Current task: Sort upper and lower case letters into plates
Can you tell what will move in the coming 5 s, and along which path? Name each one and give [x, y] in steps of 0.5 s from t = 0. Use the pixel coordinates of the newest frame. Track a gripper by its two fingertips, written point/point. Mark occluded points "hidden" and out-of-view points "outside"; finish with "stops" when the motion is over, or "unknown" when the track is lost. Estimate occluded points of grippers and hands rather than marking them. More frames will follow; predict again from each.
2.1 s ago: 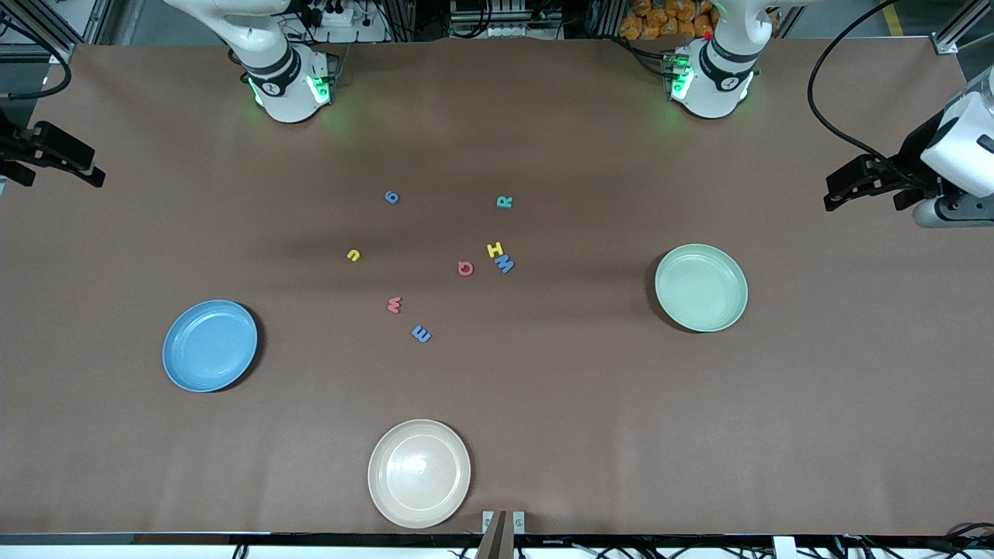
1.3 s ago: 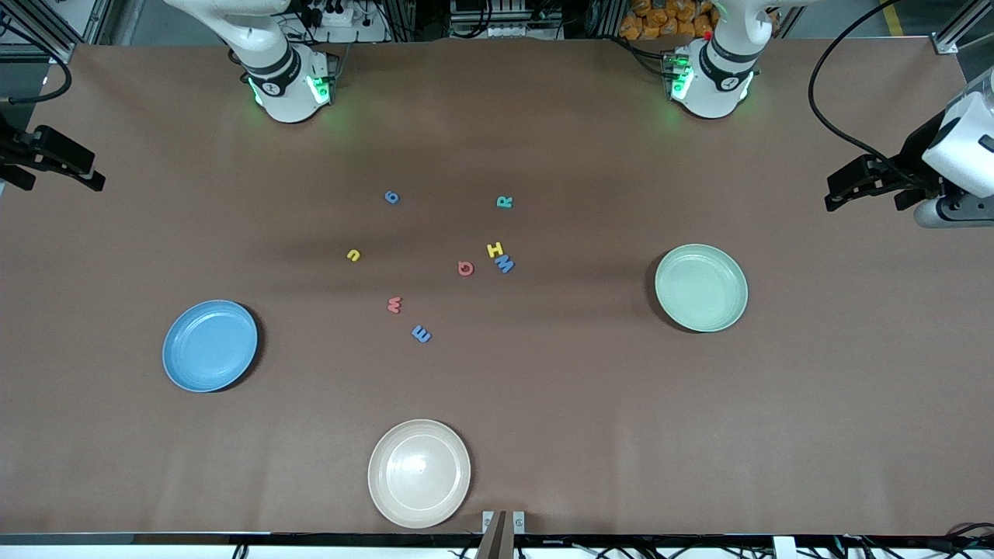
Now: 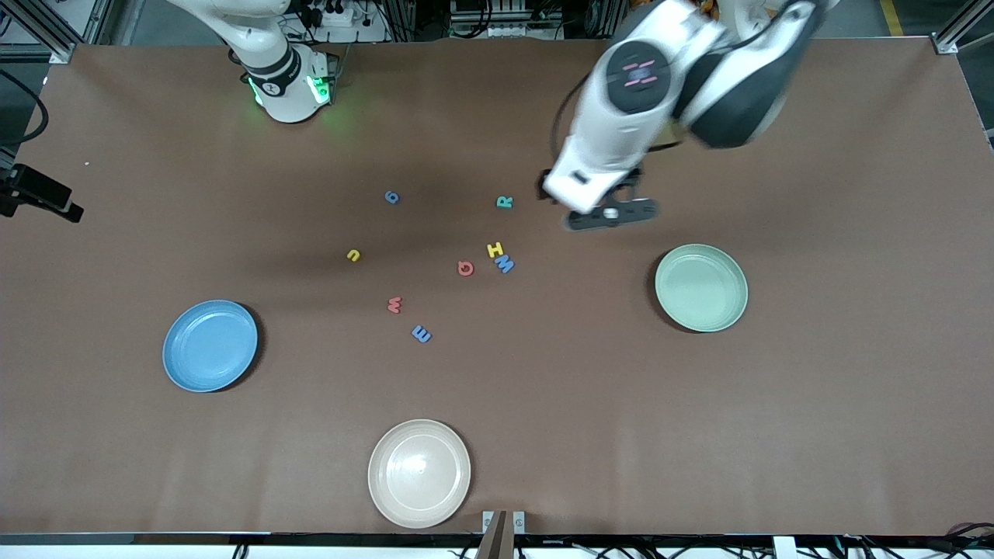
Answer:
robot's left gripper: [558, 200]/[610, 192] [501, 214]/[541, 196] [486, 210]/[516, 187] [487, 223]/[515, 200] [491, 222]/[516, 197] [491, 222]/[514, 196] [494, 220]/[515, 196] [495, 219]/[513, 197] [494, 220]/[509, 198] [494, 219]/[506, 201] [496, 215]/[502, 206]
robot's right gripper: [18, 212]/[79, 216] [8, 221]/[68, 224] [53, 257]/[107, 258] [85, 269]/[138, 267] [131, 281]/[180, 276] [209, 288]/[251, 281] [247, 288]/[288, 279] [308, 281]/[346, 268] [323, 274]/[360, 257] stops

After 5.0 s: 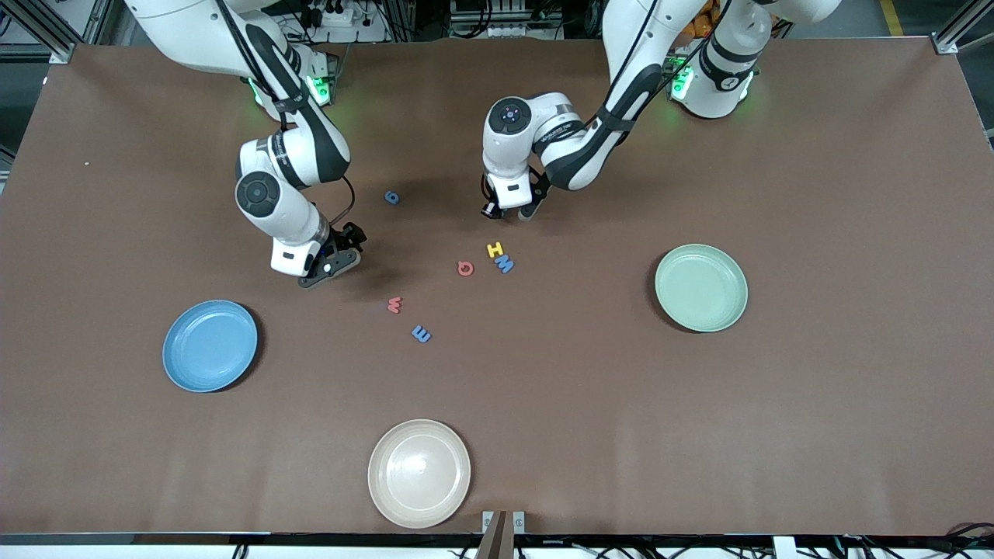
yellow letter u: hidden hidden hidden hidden hidden hidden hidden hidden hidden [274, 299] [227, 326]
robot's left gripper: [496, 215]/[502, 206] [509, 229]/[516, 220] [580, 250]/[590, 243] [651, 263]/[663, 260] [696, 272]/[710, 273] [676, 269]/[713, 271] [590, 254]/[632, 244] [521, 253]/[558, 236] [486, 268]/[518, 246] [480, 261]/[511, 240] [484, 259]/[504, 244]
robot's right gripper: [324, 268]/[358, 249] [336, 266]/[369, 245] [337, 266]/[370, 246] [345, 267]/[377, 245] [346, 271]/[375, 246] [339, 269]/[368, 244] [340, 269]/[364, 249] [349, 264]/[359, 255] [321, 277]/[331, 271] [274, 303]/[285, 296] [204, 334]/[216, 327]

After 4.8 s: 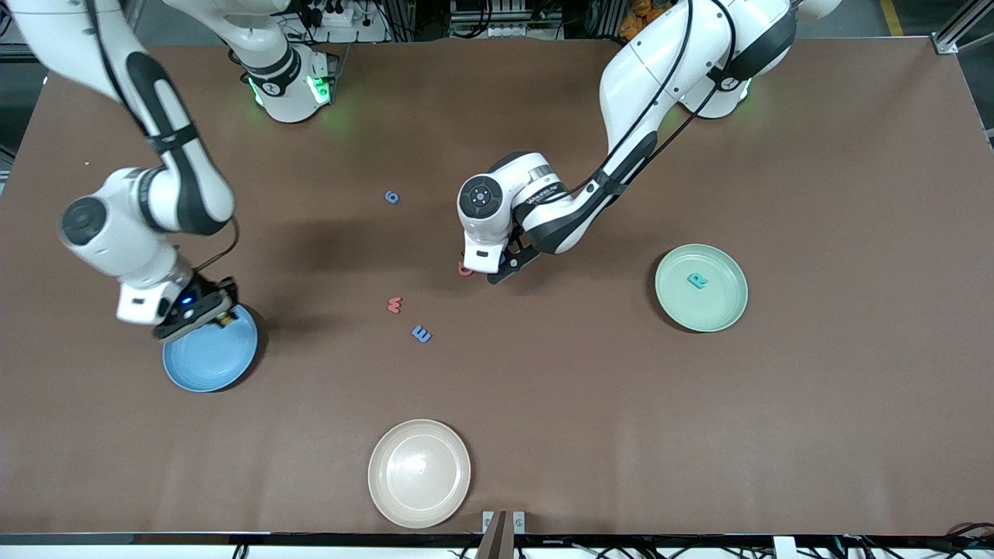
yellow letter u: [225, 320] [231, 338] [243, 339] hidden hidden [244, 339] [244, 339] [244, 339] [244, 339] [244, 339] hidden
robot's left gripper: [482, 259]/[507, 243] [488, 256]/[499, 249] [495, 261]/[505, 253] [546, 271]/[558, 264] [632, 287]/[647, 283] [704, 295]/[718, 295] [700, 280]/[714, 281] [717, 280]/[731, 282] [694, 278]/[731, 282] [627, 276]/[669, 270] [547, 272]/[586, 256]
robot's right gripper: [224, 324]/[235, 317] [196, 340]/[215, 328] [184, 342]/[223, 316] [212, 342]/[252, 320] [288, 327]/[329, 313] [347, 314]/[388, 307] [366, 308]/[406, 306] [376, 305]/[415, 303] [389, 309]/[406, 308] [386, 313]/[398, 313] [326, 320]/[338, 318]

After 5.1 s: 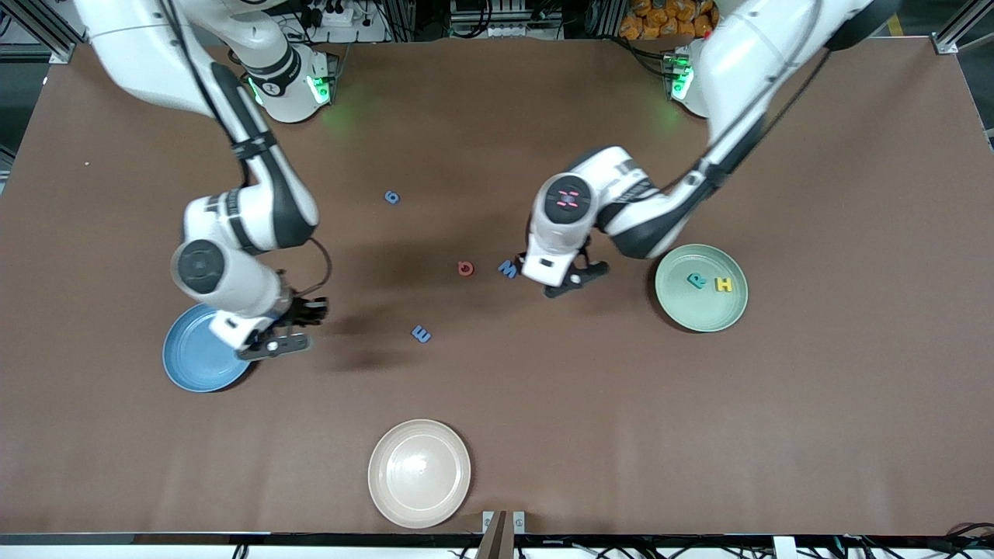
robot's left gripper: [529, 269]/[567, 252] [489, 273]/[522, 250] [490, 284]/[518, 257] [494, 285]/[519, 257] [495, 285]/[517, 260] [498, 281]/[510, 267] [518, 288]/[528, 277] [601, 286]/[614, 279] [675, 276]/[690, 274] [676, 257]/[698, 254] [626, 263]/[666, 252]
robot's right gripper: [303, 323]/[315, 321] [217, 331]/[229, 327] [182, 338]/[215, 323] [159, 352]/[204, 332] [170, 340]/[212, 320] [197, 331]/[234, 305] [235, 311]/[268, 283] [288, 289]/[317, 255] [354, 253]/[377, 219] [372, 227]/[393, 196] [381, 213]/[402, 183]

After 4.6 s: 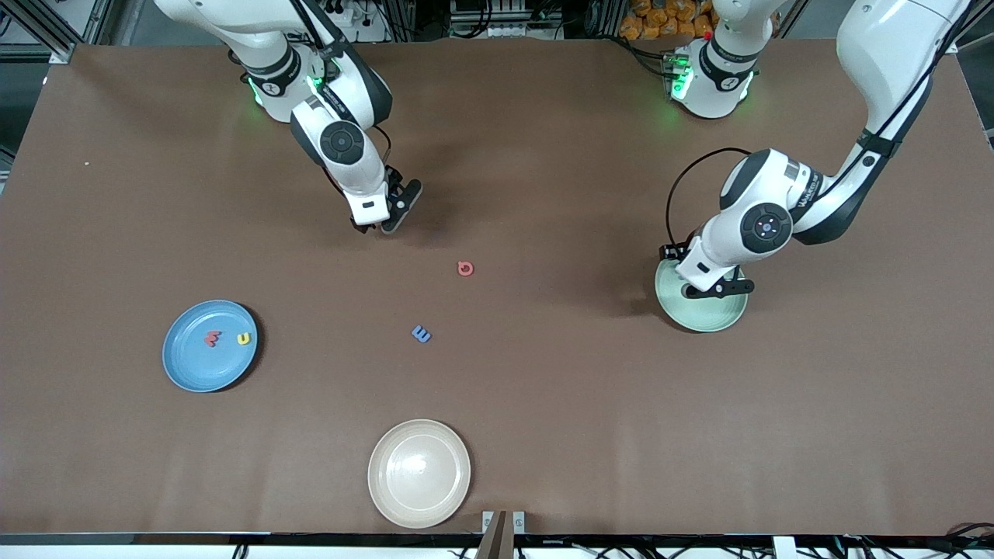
robot's left gripper: [669, 257]/[698, 253] [604, 263]/[644, 250] [544, 278]/[582, 260] [499, 287]/[536, 268] [473, 301]/[510, 285] [452, 289]/[491, 276] [447, 280]/[481, 262] [446, 271]/[476, 250] [453, 269]/[475, 252] [456, 272]/[477, 255] [459, 277]/[480, 259]
robot's right gripper: [372, 225]/[393, 194] [384, 210]/[404, 181] [382, 208]/[402, 179] [382, 209]/[402, 181] [386, 208]/[393, 196] [379, 218]/[386, 208] [347, 231]/[357, 222] [306, 236]/[317, 227] [261, 266]/[275, 258] [223, 316]/[239, 309] [191, 344]/[208, 338]

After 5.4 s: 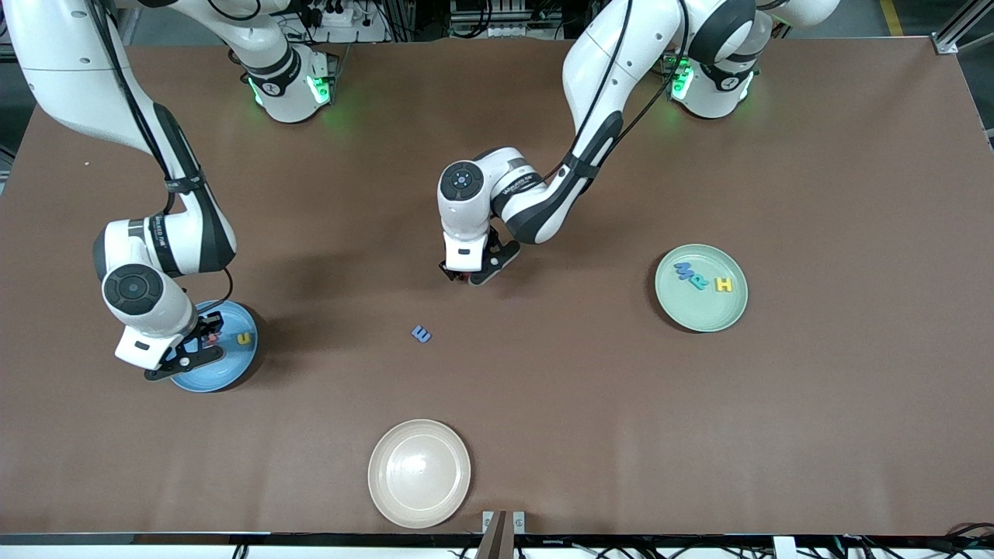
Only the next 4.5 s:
robot's left gripper: [459, 277]/[479, 259] [459, 276]/[478, 260] [460, 274]/[474, 263] [461, 274]/[472, 264] [479, 286]/[489, 275] [539, 287]/[554, 279] [630, 275]/[646, 271] [663, 245]/[680, 245] [703, 251]/[719, 253] [690, 253]/[727, 259]
robot's right gripper: [181, 345]/[203, 338] [194, 350]/[239, 335] [256, 352]/[299, 335] [319, 357]/[360, 334] [357, 360]/[395, 335] [388, 347]/[423, 323] [399, 344]/[430, 317] [405, 344]/[434, 317] [406, 348]/[436, 320] [418, 344]/[427, 336]

